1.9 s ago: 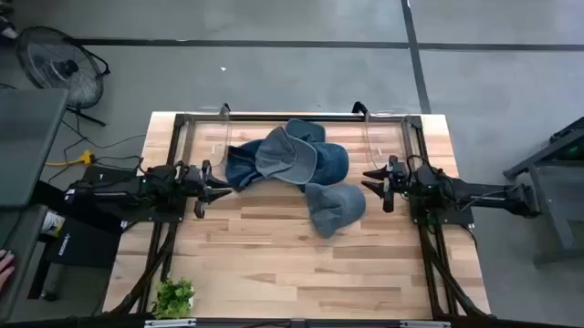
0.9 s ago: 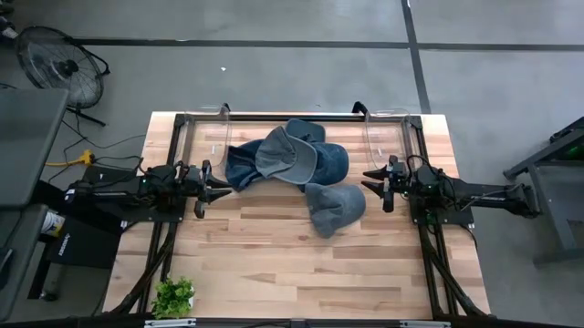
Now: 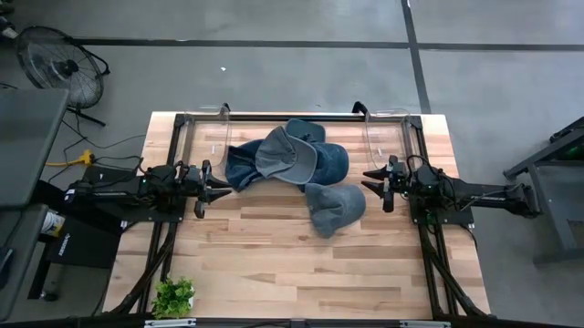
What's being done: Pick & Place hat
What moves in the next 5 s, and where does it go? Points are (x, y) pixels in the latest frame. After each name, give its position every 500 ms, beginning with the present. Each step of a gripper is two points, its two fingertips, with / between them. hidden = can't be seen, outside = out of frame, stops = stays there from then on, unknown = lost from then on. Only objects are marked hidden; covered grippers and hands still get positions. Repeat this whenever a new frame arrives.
robot's right gripper: (362, 183)/(363, 175) (362, 183)/(363, 175) (362, 183)/(363, 175) (362, 183)/(363, 175) (362, 183)/(363, 175) (362, 181)/(363, 174) (362, 182)/(363, 175) (355, 178)/(358, 170) (331, 189)/(337, 178) (332, 202)/(339, 187) (314, 197)/(315, 178)

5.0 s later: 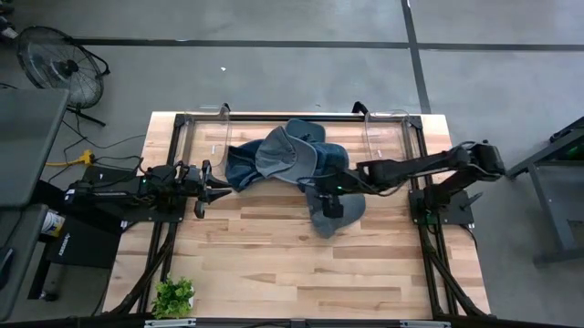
grey baseball cap: (287, 156) (287, 156) (287, 155) (287, 154) (287, 153) (287, 154) (292, 148) (321, 137) (363, 132) (385, 128) (395, 128)
robot's right gripper: (314, 197)/(315, 178) (293, 189)/(292, 172) (284, 186)/(283, 170) (286, 180)/(285, 163) (285, 177)/(287, 167) (286, 172)/(286, 171) (292, 164)/(292, 164) (319, 151)/(319, 150) (358, 138)/(358, 138) (381, 129)/(381, 129) (396, 124)/(396, 124)

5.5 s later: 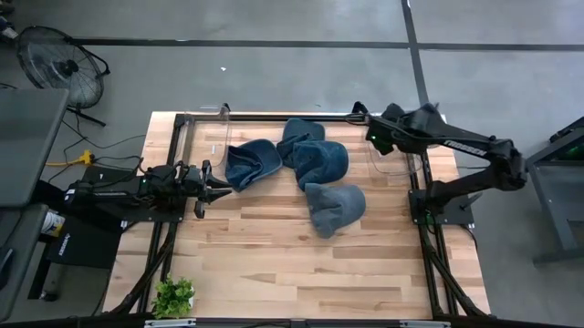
grey baseball cap: (403, 128) (400, 132) (396, 136) (392, 144) (389, 149) stops
robot's right gripper: (404, 124)/(405, 123) (386, 133)/(387, 133) (378, 145)/(380, 143) (372, 146)/(376, 142) (363, 151)/(373, 144) (348, 165)/(353, 156) (357, 207)/(358, 198) (365, 222)/(370, 217) (363, 204)/(371, 200) (359, 201)/(367, 198) (354, 205)/(362, 201)

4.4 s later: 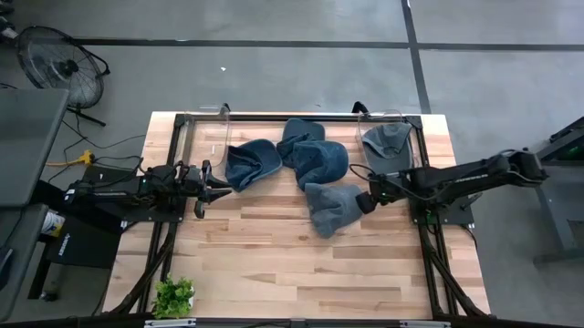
grey baseball cap: (334, 209) (330, 208) (324, 209) (319, 209) (313, 209) (310, 196) (309, 164) (308, 131) (354, 92) (390, 75) (398, 72)
robot's right gripper: (359, 203)/(367, 198) (355, 203)/(363, 199) (344, 204)/(351, 200) (336, 204)/(341, 201) (336, 202)/(339, 200) (335, 201)/(335, 201) (331, 194)/(331, 194) (339, 156)/(339, 156) (380, 117)/(380, 117) (402, 109)/(402, 109) (402, 111)/(402, 111)

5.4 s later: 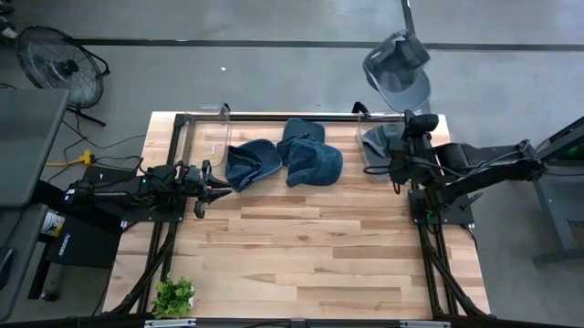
grey baseball cap: (399, 72) (397, 83) (396, 100) (391, 125) (389, 134) (387, 138) stops
robot's right gripper: (406, 112)/(406, 112) (405, 116)/(405, 116) (406, 126)/(406, 126) (403, 147)/(403, 147) (400, 161)/(400, 161) (398, 172)/(398, 172) (398, 178)/(398, 178) (399, 177)/(399, 174) (398, 174)/(398, 167) (396, 171)/(396, 164) (393, 179)/(394, 168)

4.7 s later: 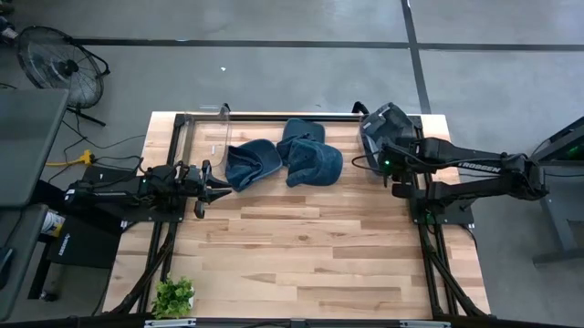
robot's right gripper: (395, 173)/(395, 165) (393, 183)/(393, 169) (390, 176)/(394, 169) (387, 164)/(387, 164) (387, 161)/(387, 161) (379, 165)/(379, 165) (380, 161)/(380, 161) (369, 161)/(371, 160) (344, 170)/(349, 166) (339, 174)/(349, 171) (337, 174)/(348, 171)

